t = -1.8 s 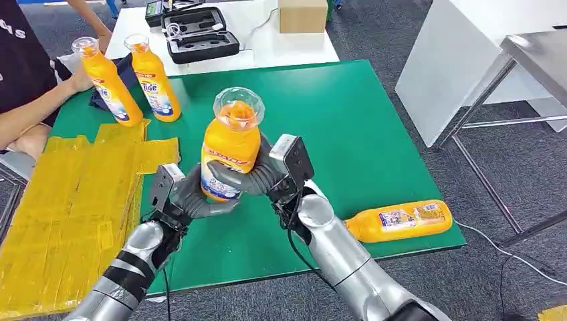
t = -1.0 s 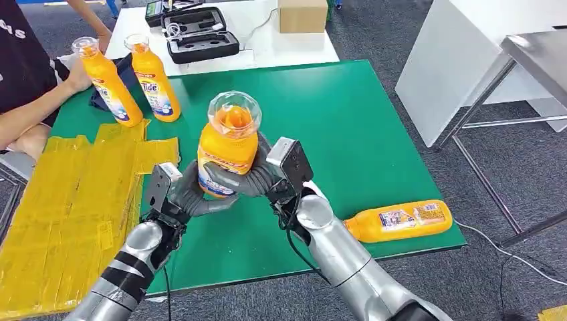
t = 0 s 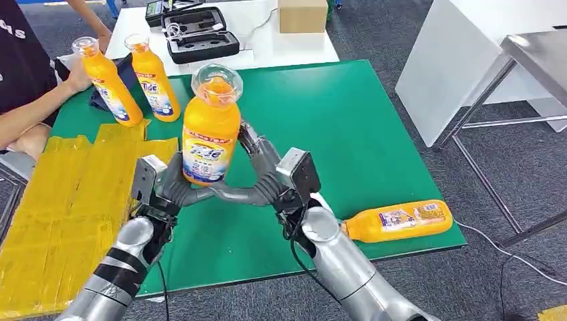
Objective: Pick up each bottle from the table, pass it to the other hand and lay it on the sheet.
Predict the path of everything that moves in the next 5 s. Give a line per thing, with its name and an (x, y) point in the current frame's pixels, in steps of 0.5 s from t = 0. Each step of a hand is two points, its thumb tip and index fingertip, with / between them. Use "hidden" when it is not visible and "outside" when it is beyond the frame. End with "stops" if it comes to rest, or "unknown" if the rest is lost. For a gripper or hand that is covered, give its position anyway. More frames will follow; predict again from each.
orange detergent bottle: (211, 129) (203, 126) (182, 138) (151, 162) (128, 183) (120, 185) (119, 180) (120, 181) (120, 184) stops
left robot hand: (219, 189)/(198, 142) (201, 172)/(172, 133) (167, 175)/(147, 139) (123, 190)/(123, 154) (92, 207)/(105, 170) (77, 216)/(92, 175) (82, 200)/(81, 154) (103, 205)/(96, 150) (126, 217)/(118, 152) (137, 235)/(127, 164) (146, 237)/(136, 167)
right robot hand: (211, 187)/(240, 121) (247, 178)/(281, 99) (288, 178)/(331, 98) (332, 184)/(388, 112) (359, 187)/(420, 119) (350, 180)/(405, 114) (343, 180)/(395, 116) (358, 198)/(382, 142) (379, 219)/(369, 174) (421, 225)/(406, 182) (445, 222)/(432, 175)
human hand on the left: (89, 68)/(101, 78) (89, 68)/(101, 78) (89, 68)/(101, 78) (89, 68)/(101, 78) (89, 68)/(101, 78) (89, 68)/(101, 78) (89, 68)/(101, 78) (89, 68)/(101, 78) (89, 68)/(101, 78) (87, 80)/(96, 90) (78, 136)/(74, 145)

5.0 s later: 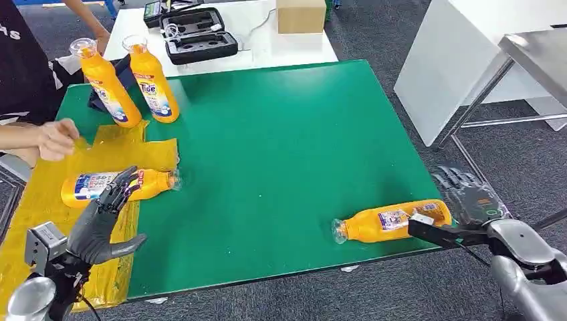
orange detergent bottle: (118, 186) (112, 184) (112, 169) (86, 113) (91, 103) (93, 98) (96, 95) (98, 91) (99, 88) stops
orange detergent bottle: (396, 222) (384, 215) (385, 216) (382, 208) (371, 207) (353, 150) (310, 152) (269, 161) (249, 173) (251, 174) (246, 172)
orange detergent bottle: (108, 85) (108, 85) (108, 85) (111, 86) (110, 85) (112, 82) (114, 79) (116, 76) (117, 73) stops
left robot hand: (146, 237)/(136, 167) (152, 233)/(143, 163) (156, 231)/(146, 162) (159, 231)/(151, 163) (162, 231)/(153, 163) (196, 225)/(196, 158) (217, 219)/(223, 147) (240, 211)/(246, 136) (259, 203)/(259, 128) (271, 195)/(268, 127) (273, 185)/(264, 126)
right robot hand: (445, 222)/(432, 175) (412, 225)/(407, 184) (403, 229)/(398, 190) (396, 224)/(398, 190) (390, 223)/(390, 191) (337, 181)/(372, 158) (298, 186)/(331, 160) (266, 198)/(294, 165) (251, 212)/(275, 173) (247, 213)/(274, 179) (245, 212)/(272, 177)
human hand on the left: (78, 136)/(74, 145) (96, 167)/(87, 187) (98, 147)/(94, 180) (89, 114)/(114, 137) (91, 107)/(118, 133) (95, 104)/(120, 128) (98, 101)/(123, 124) (100, 98)/(125, 120) (101, 96)/(127, 116) (101, 95)/(127, 115) (99, 91)/(123, 109)

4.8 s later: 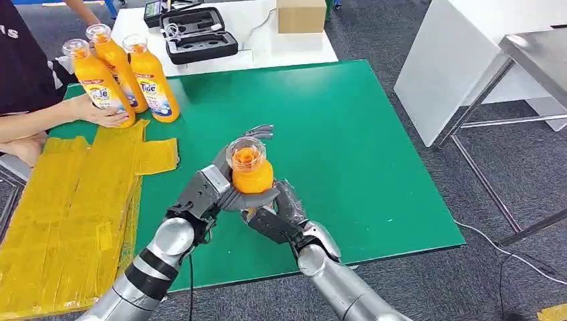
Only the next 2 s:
orange detergent bottle: (252, 175) (238, 167) (224, 159) (194, 149) (96, 133)
left robot hand: (278, 191)/(273, 127) (266, 177)/(250, 125) (253, 163)/(228, 123) (227, 149)/(197, 118) (151, 134)/(129, 99)
right robot hand: (245, 214)/(273, 182) (245, 210)/(271, 171) (245, 207)/(268, 160) (257, 204)/(276, 147) (320, 204)/(324, 129)
human hand on the left: (101, 95)/(128, 114) (95, 86)/(117, 102) (90, 77)/(106, 90) (85, 70)/(97, 81) (85, 70)/(97, 81)

